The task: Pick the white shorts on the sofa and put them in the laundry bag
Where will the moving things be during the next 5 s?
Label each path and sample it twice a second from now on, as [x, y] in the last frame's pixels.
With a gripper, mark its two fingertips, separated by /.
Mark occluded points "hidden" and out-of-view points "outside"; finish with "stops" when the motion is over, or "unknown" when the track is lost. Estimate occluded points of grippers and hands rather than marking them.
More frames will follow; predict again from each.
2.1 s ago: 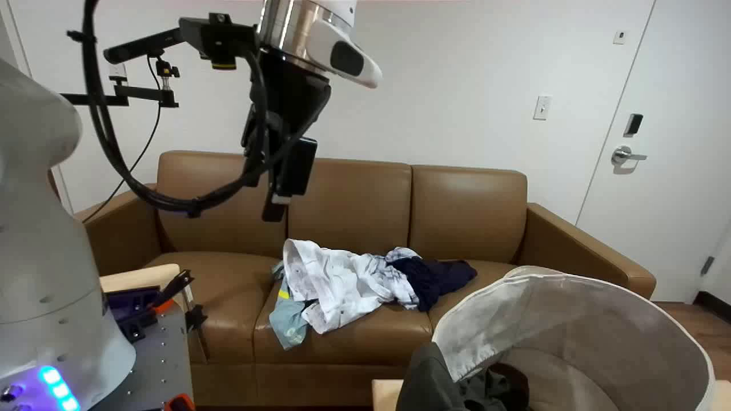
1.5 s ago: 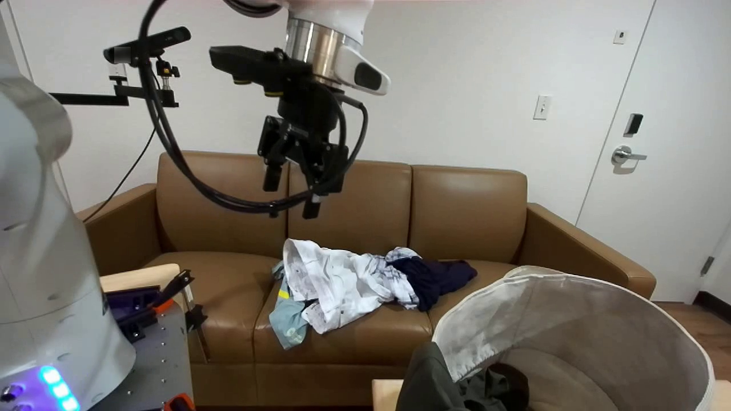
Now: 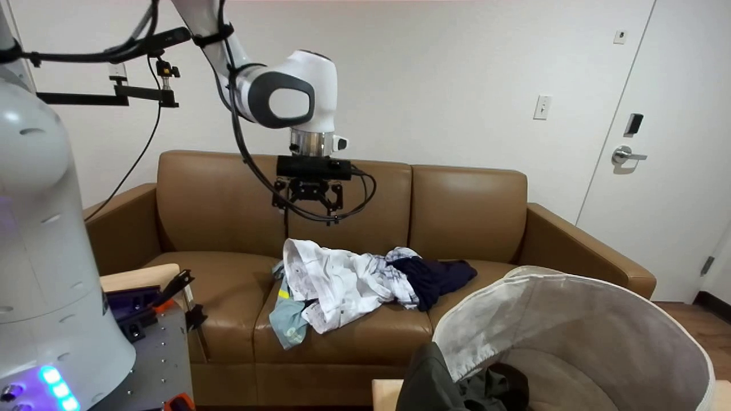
gripper: [326, 225]/[288, 224] [312, 226]/[282, 229] [308, 227]/[280, 229] [317, 256]/[293, 260] [321, 260]/[298, 264] [339, 256]/[313, 260] [334, 268]/[309, 272] [331, 277]/[308, 283] [334, 282]/[318, 286] [325, 286]/[321, 287] [341, 264]/[339, 265]

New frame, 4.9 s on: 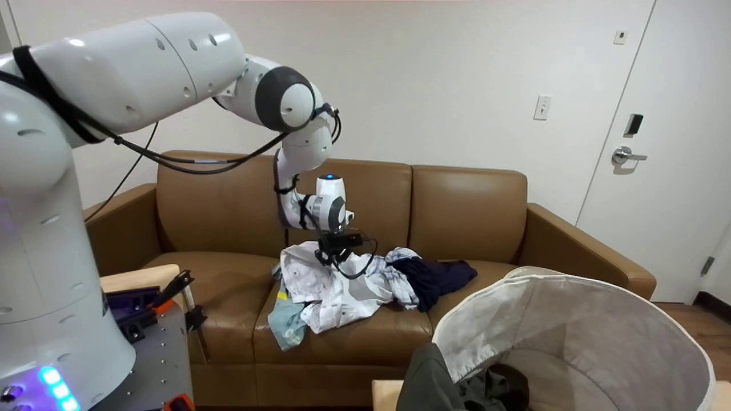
white shorts: [337, 285] [345, 266] [359, 251] [380, 220] [402, 186] [411, 164] [419, 141] [430, 117] [452, 86] [448, 88] [426, 134]
gripper: [336, 271]/[333, 272] [358, 228]/[356, 229] [373, 213]/[371, 214] [408, 144]/[406, 145] [412, 138]/[410, 139] [439, 85]/[437, 87] [434, 47]/[433, 50] [435, 45]/[434, 48] outside outside [451, 5]/[448, 11]

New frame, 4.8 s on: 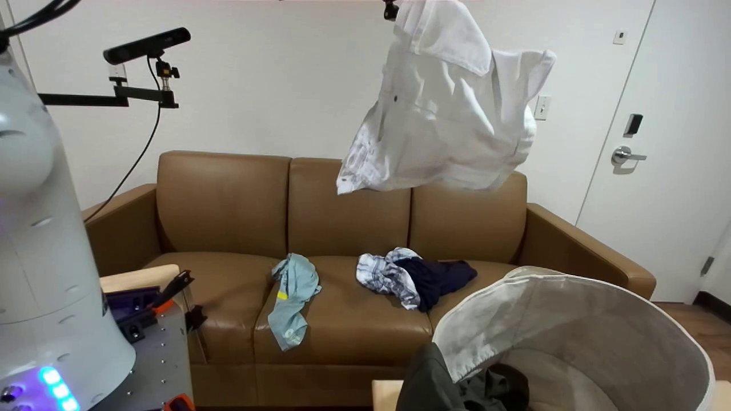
white shorts: [442, 107] [401, 173] [342, 225] [419, 224] [509, 271] [557, 244] [605, 217] [600, 297] [594, 320] [585, 325] [529, 347]
gripper: outside [414, 15]/[411, 22] [348, 82]/[346, 87] [432, 84]/[429, 88] [505, 137]/[501, 139] [520, 137]/[515, 138] [654, 61]/[646, 66] [636, 148]/[629, 151] [616, 183]/[610, 185] [590, 193]/[585, 194] [494, 283]/[491, 281]

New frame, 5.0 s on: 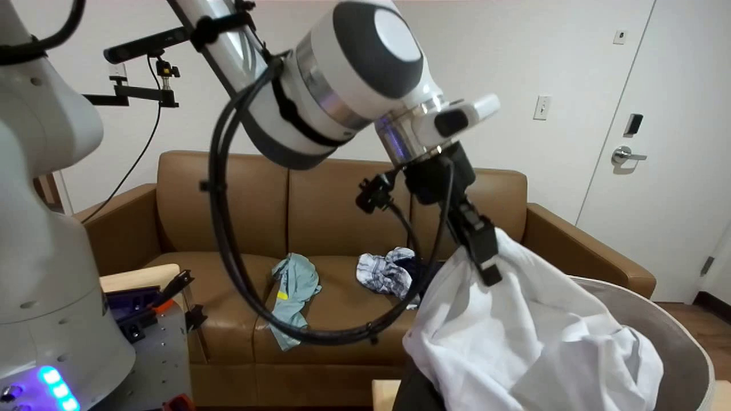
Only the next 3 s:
white shorts: [529, 347] [513, 357] [489, 345] [491, 365] [508, 366] [515, 373] [521, 371]
gripper: [494, 283]/[491, 281] [452, 319]/[451, 316] [422, 306]/[421, 303] [470, 327]/[468, 321] [535, 310]/[512, 282] [497, 237]/[468, 201] [426, 209]/[403, 180]

